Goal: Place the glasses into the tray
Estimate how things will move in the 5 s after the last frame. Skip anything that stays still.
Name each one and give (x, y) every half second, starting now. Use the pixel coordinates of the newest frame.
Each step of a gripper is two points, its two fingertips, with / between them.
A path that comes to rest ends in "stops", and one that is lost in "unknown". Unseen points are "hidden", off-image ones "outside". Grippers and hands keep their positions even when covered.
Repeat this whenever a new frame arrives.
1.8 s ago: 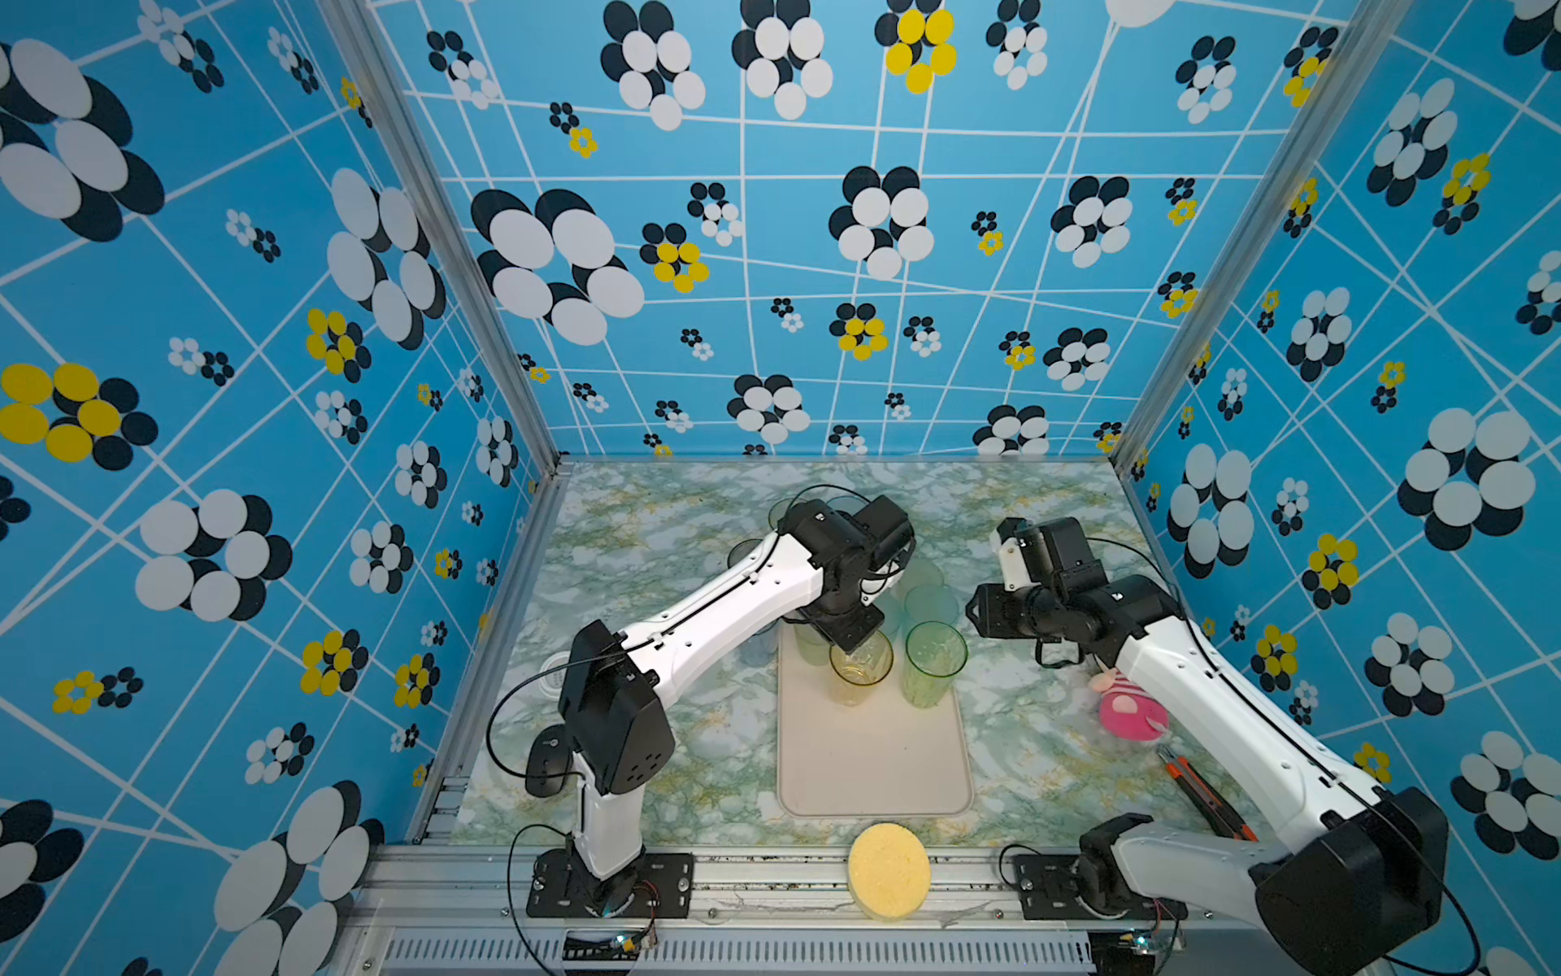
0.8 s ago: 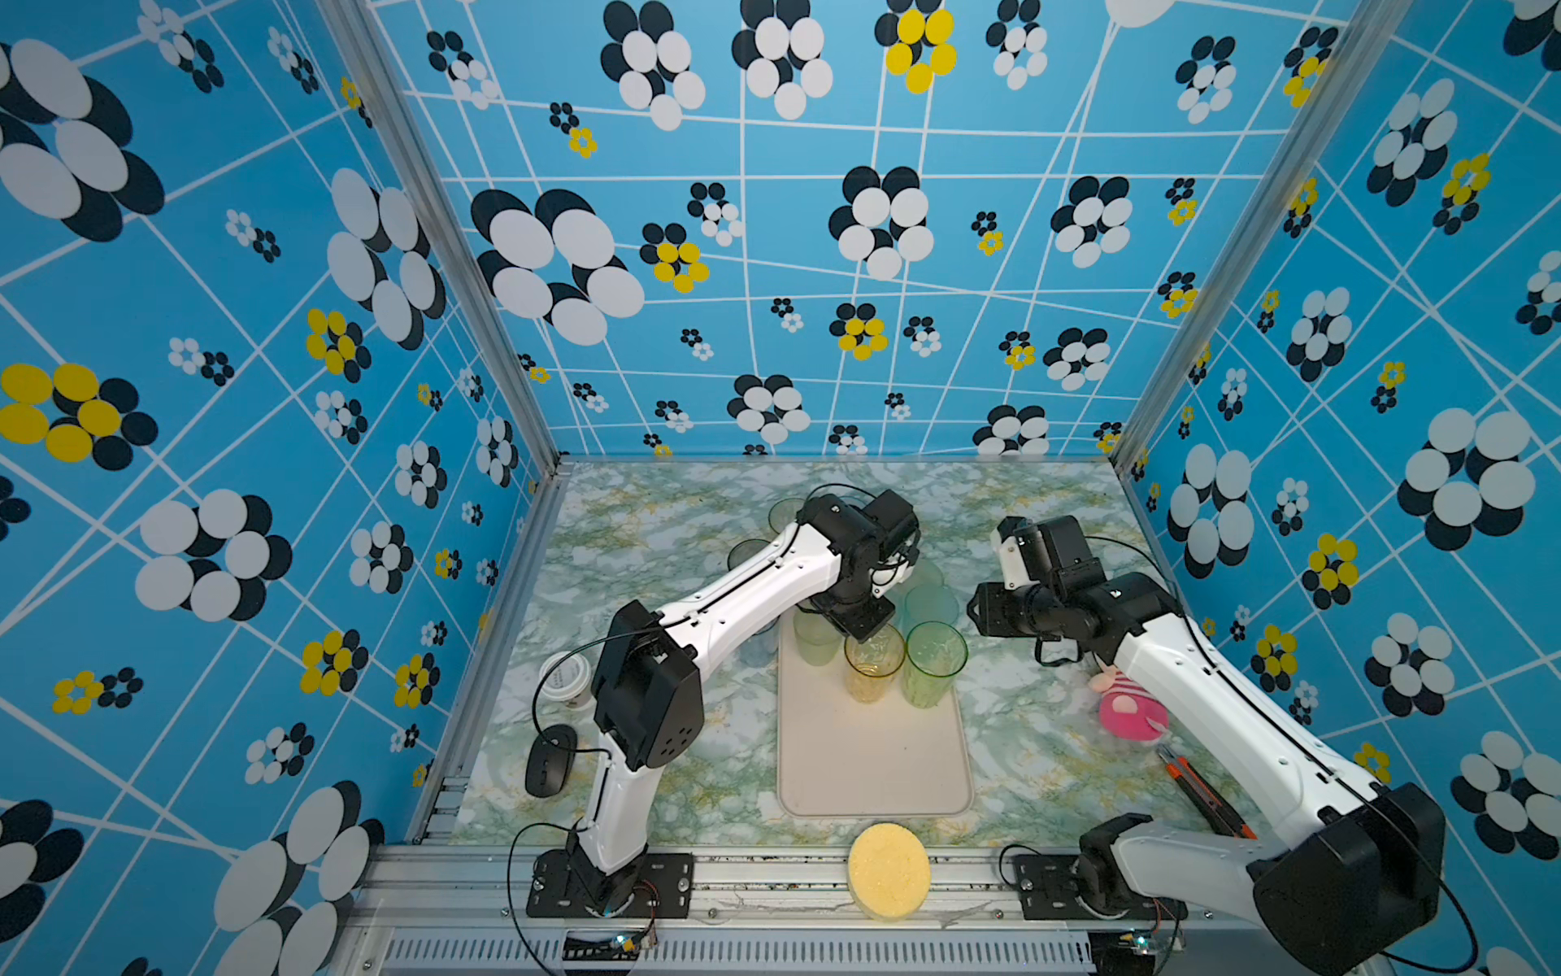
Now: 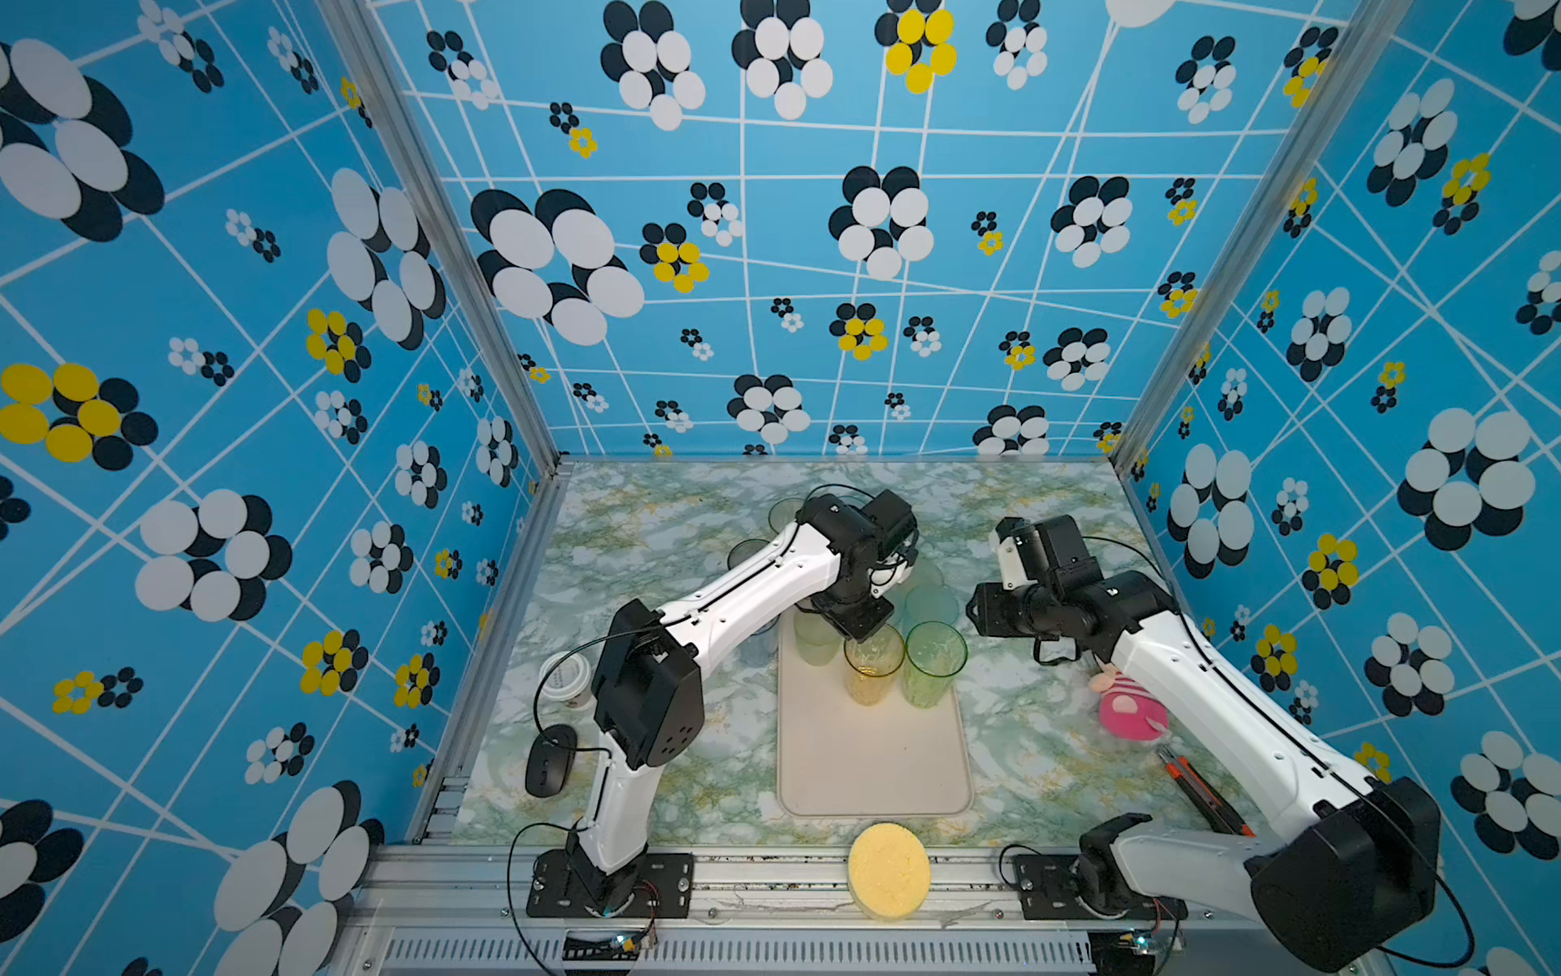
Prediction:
robot's left gripper: (852, 629)/(859, 636) (850, 627)/(862, 637) (851, 617)/(863, 628) (832, 592)/(844, 602) (736, 575)/(747, 580) (717, 594)/(726, 597) (722, 597)/(730, 600) stops

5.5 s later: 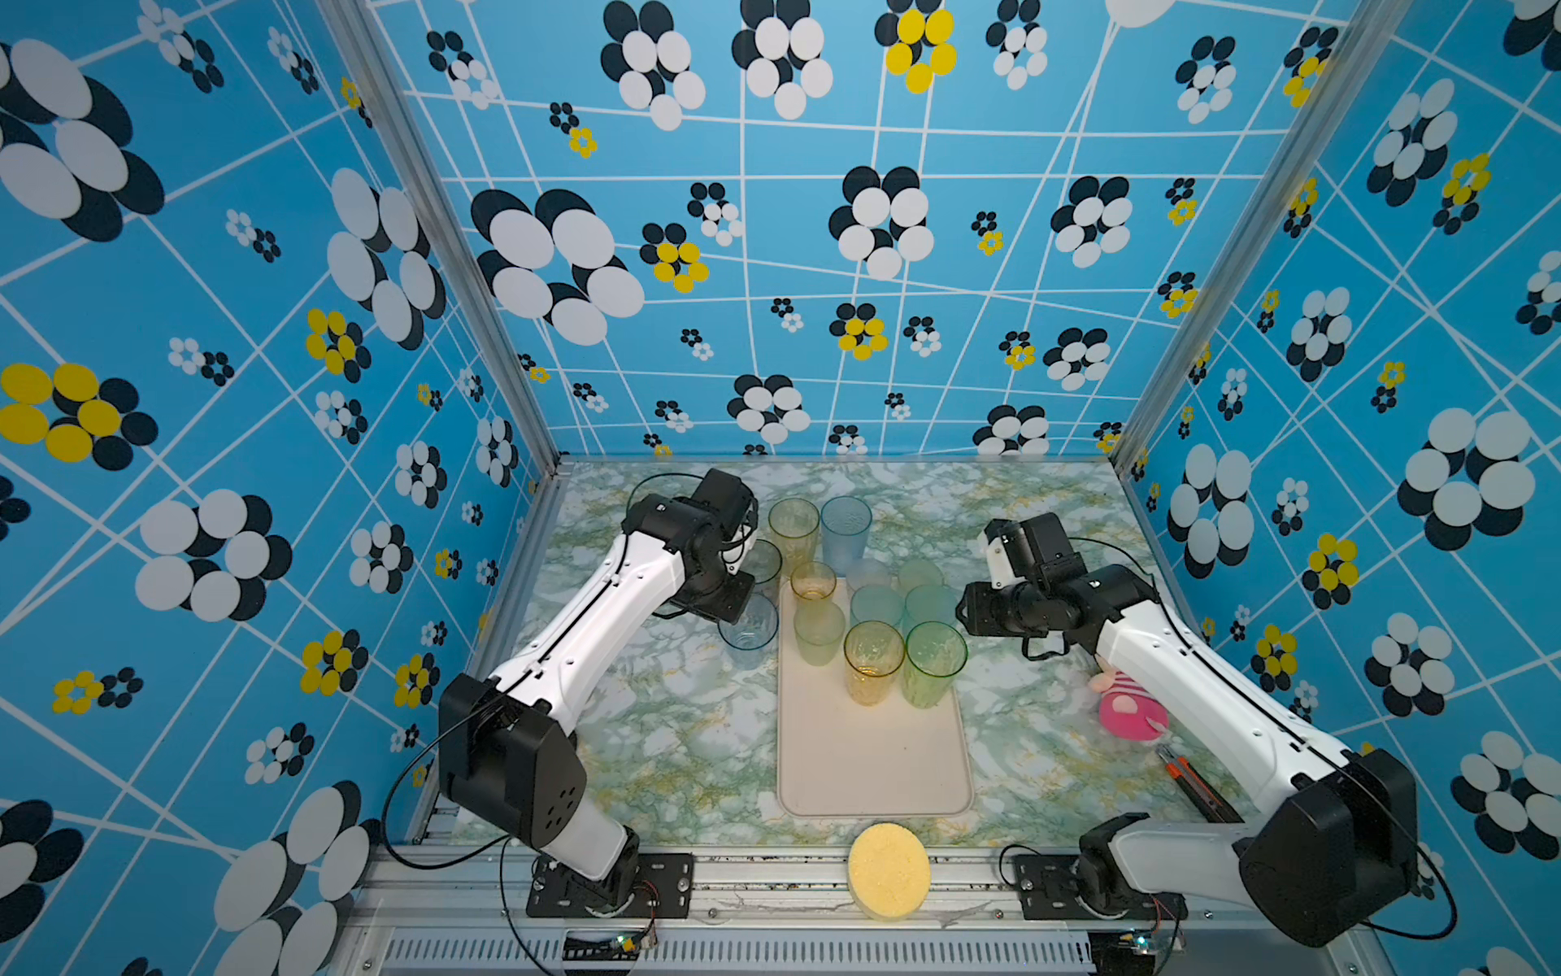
grey-blue glass: (751, 627) (766, 646) (793, 662) (808, 667) stops
robot's left gripper: (724, 611)/(725, 612) (741, 630)/(742, 630) (773, 646)/(774, 647) (788, 642)/(789, 642) (791, 643)/(792, 644) (787, 640)/(793, 643) (784, 637)/(792, 643) (780, 631)/(790, 638) (763, 597)/(775, 603) (737, 561)/(752, 564) (734, 552)/(751, 554)
robot's right gripper: (957, 613)/(982, 614) (958, 614)/(983, 615) (958, 615)/(983, 615) (958, 618)/(983, 619) (958, 618)/(983, 619) (957, 619)/(982, 620) (957, 619)/(982, 620) (957, 619)/(983, 620) (957, 619)/(983, 619) (939, 555)/(964, 555) (881, 518)/(903, 518)

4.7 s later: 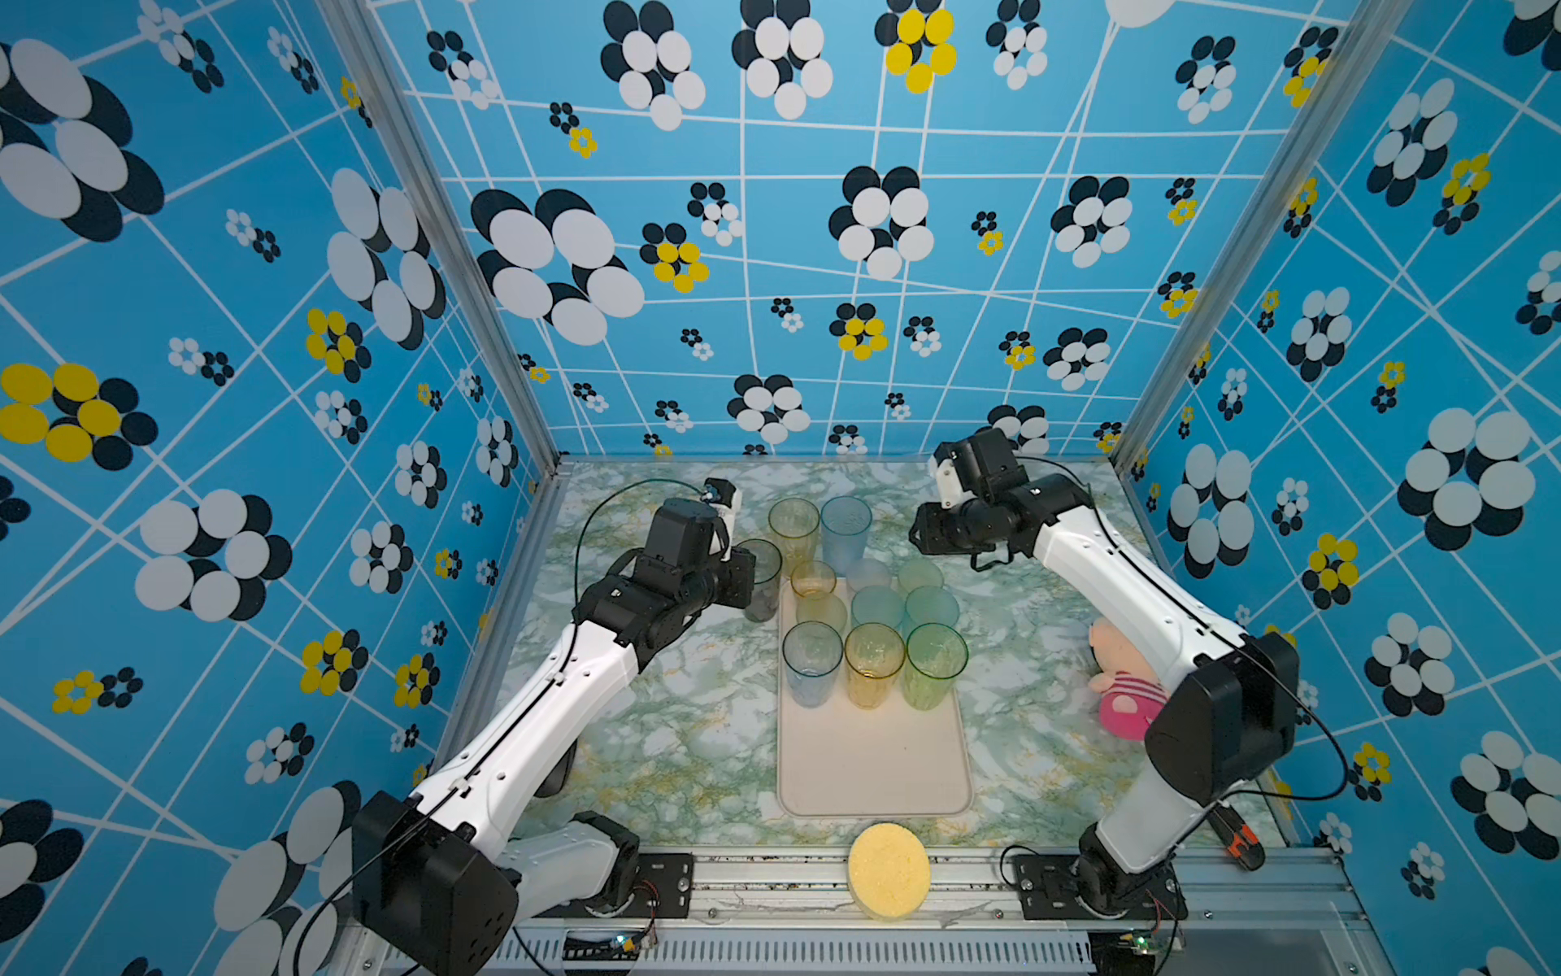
blue glass: (844, 532) (844, 532) (844, 532) (844, 532) (844, 532) (842, 532) (851, 523) (865, 511) (920, 497) (939, 582) (951, 680)
robot's left gripper: (739, 558)/(754, 560) (727, 543)/(744, 544) (720, 539)/(737, 540) (717, 538)/(734, 539) (714, 540)/(731, 540) (713, 541)/(729, 541) (713, 542)/(729, 543) (717, 549)/(733, 550) (728, 551)/(744, 553) (716, 541)/(734, 543) (707, 539)/(727, 541)
robot's right gripper: (910, 537)/(933, 536) (876, 512)/(894, 511) (866, 513)/(882, 512) (866, 512)/(878, 511) (862, 512)/(870, 511) (867, 513)/(868, 513) (869, 512)/(870, 512) (892, 490)/(894, 489) (953, 476)/(955, 476) (992, 536)/(993, 535) (986, 655)/(988, 654)

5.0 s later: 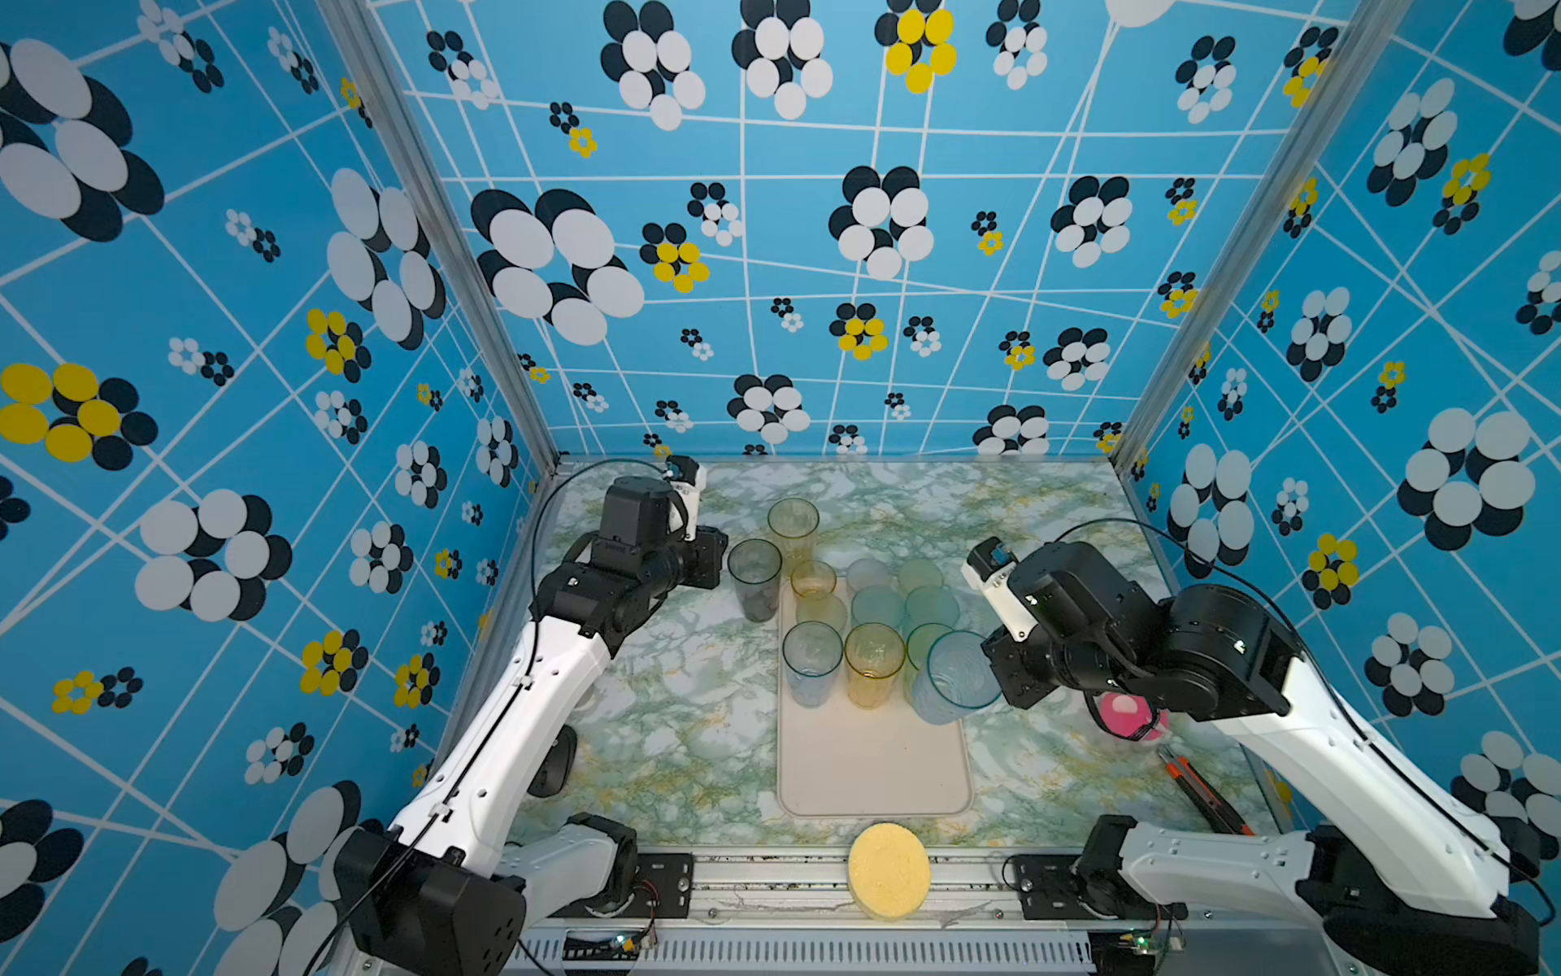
blue glass: (951, 676) (951, 734) stops
robot's right gripper: (986, 649)/(988, 648) (981, 706)/(983, 706) (973, 707)/(974, 706) (974, 709)/(975, 708) (972, 711)/(973, 711) (969, 713)/(977, 711) (966, 714)/(980, 710) (966, 712)/(989, 706) (1007, 655)/(1036, 653) (1003, 638)/(1032, 635) (998, 630)/(1027, 627)

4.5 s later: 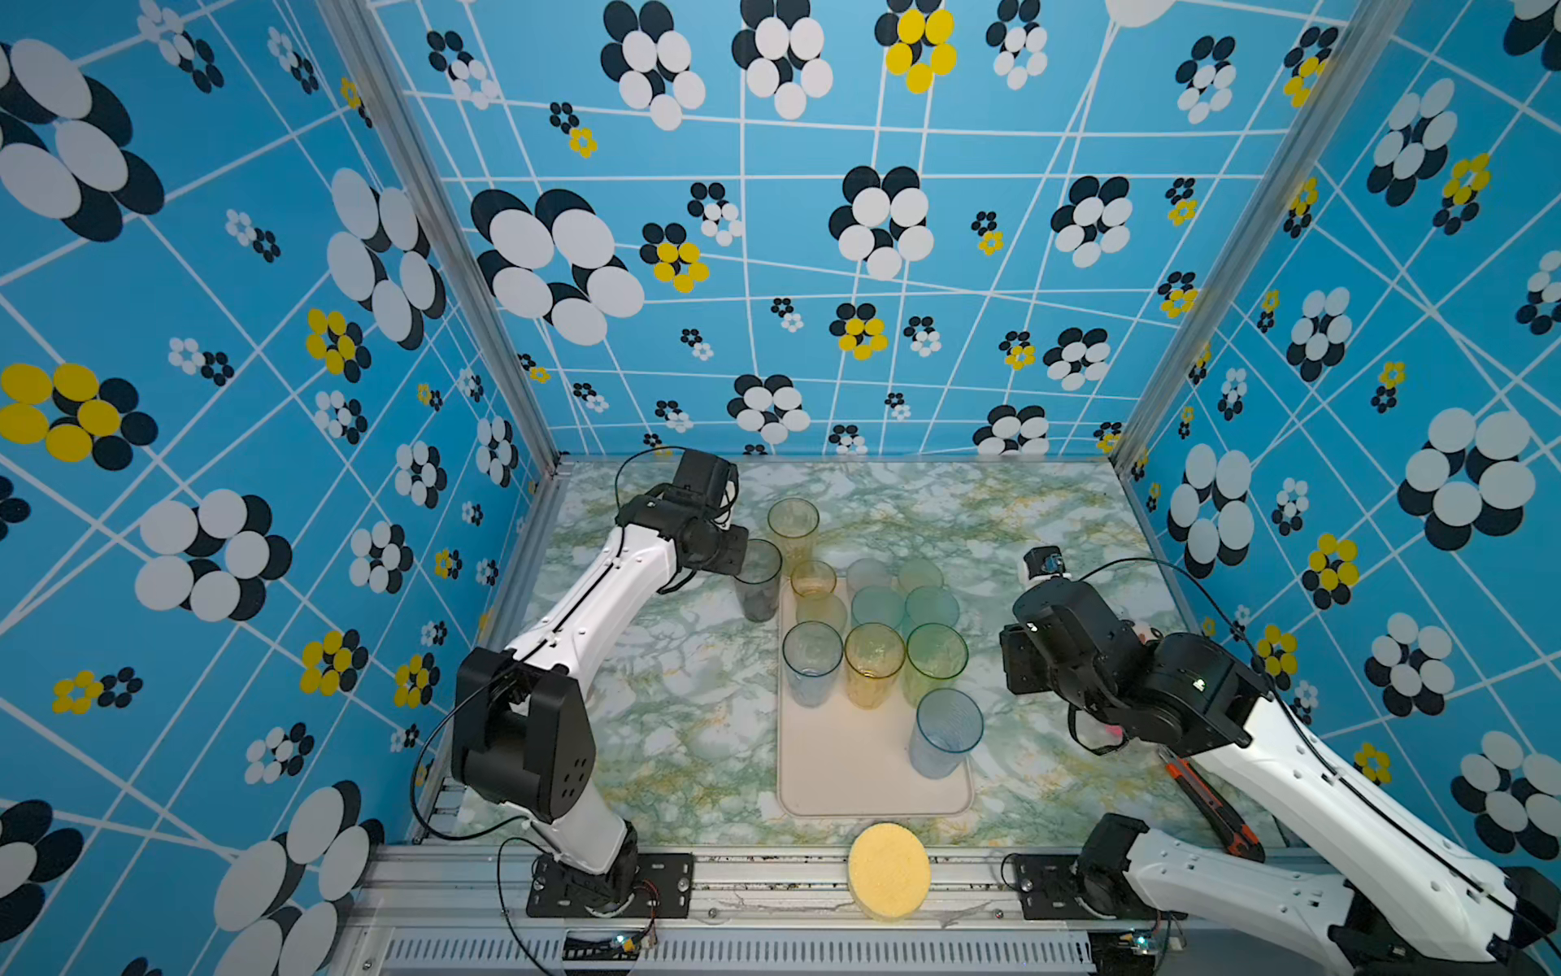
dark smoky glass: (756, 578) (756, 578) (756, 578) (756, 578) (756, 578) (756, 577) (753, 567) (741, 550) (737, 602) (803, 682) (857, 722)
robot's left gripper: (719, 552)/(734, 555) (724, 553)/(737, 556) (726, 557)/(736, 559) (728, 558)/(735, 559) (729, 555)/(734, 556) (732, 557)/(734, 558) (731, 551)/(732, 552) (710, 530)/(712, 531) (700, 576)/(702, 577) (783, 680)/(785, 681) (845, 694)/(846, 695)
robot's right gripper: (1003, 638)/(1032, 635) (998, 630)/(1027, 627) (994, 628)/(1023, 624) (992, 624)/(1021, 620) (989, 625)/(1017, 622) (990, 627)/(1019, 624) (983, 627)/(1011, 624) (977, 623)/(1004, 620) (974, 593)/(1001, 591) (956, 576)/(981, 575) (953, 578)/(977, 577)

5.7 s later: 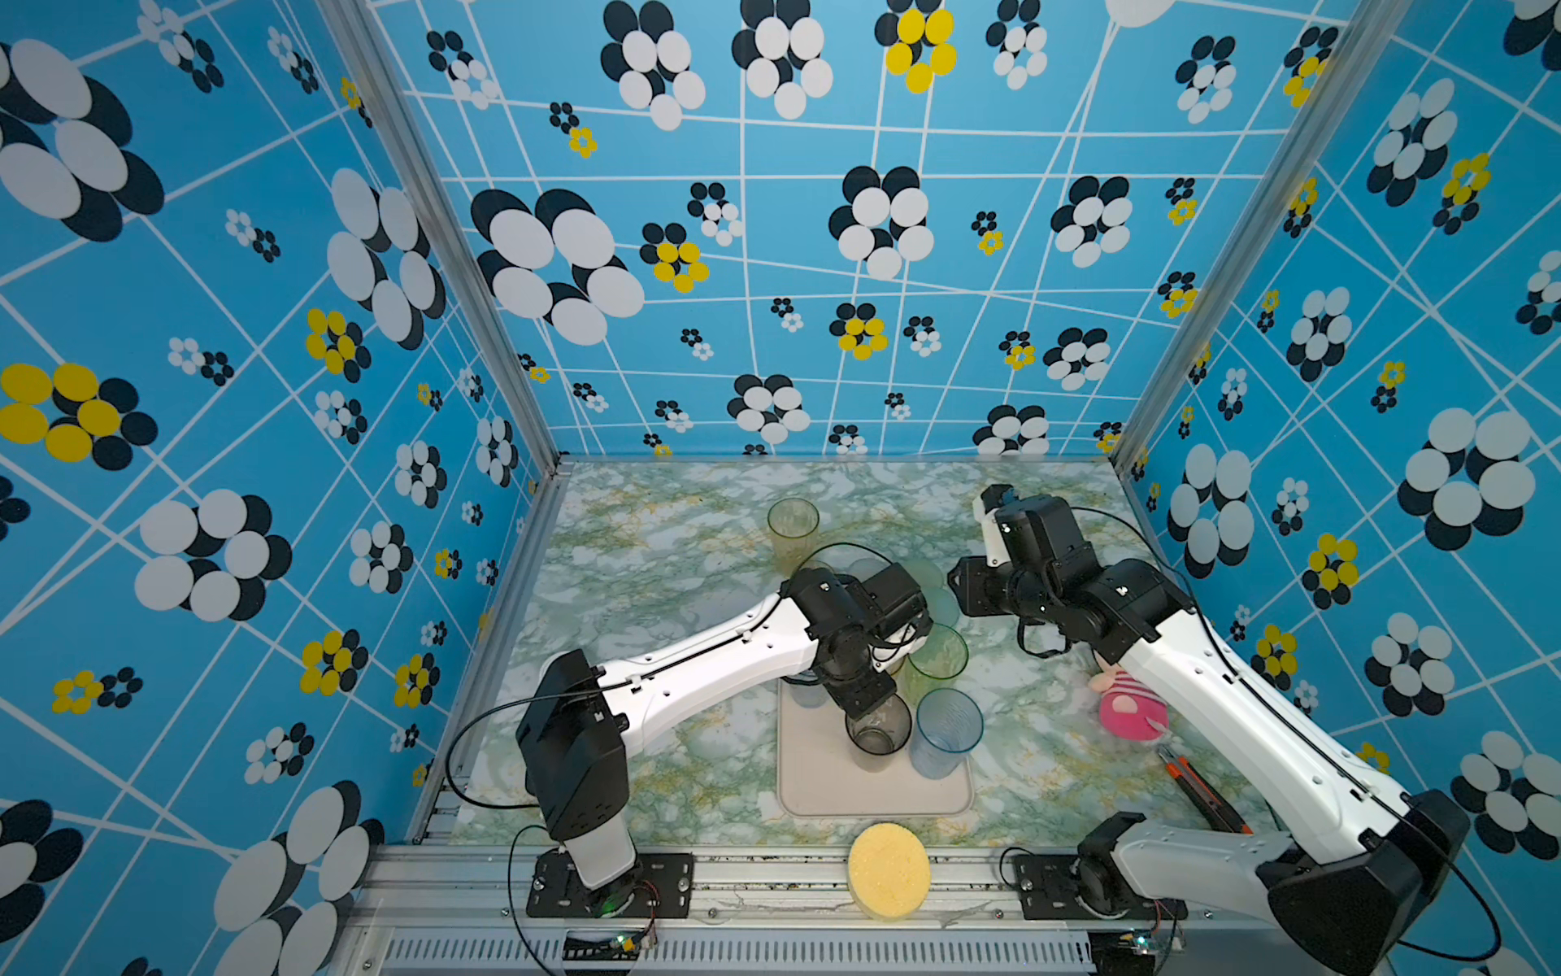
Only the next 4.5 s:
robot's left gripper: (861, 697)/(862, 698) (864, 692)/(864, 693) (864, 688)/(869, 696) (861, 685)/(871, 698) (867, 680)/(878, 694) (813, 579)/(829, 590) (700, 557)/(718, 557) stops
robot's right gripper: (949, 579)/(974, 577) (947, 580)/(971, 579) (943, 582)/(967, 581) (939, 581)/(963, 580) (938, 581)/(962, 580) (929, 577)/(954, 575) (862, 532)/(883, 529) (815, 518)/(830, 515) stops

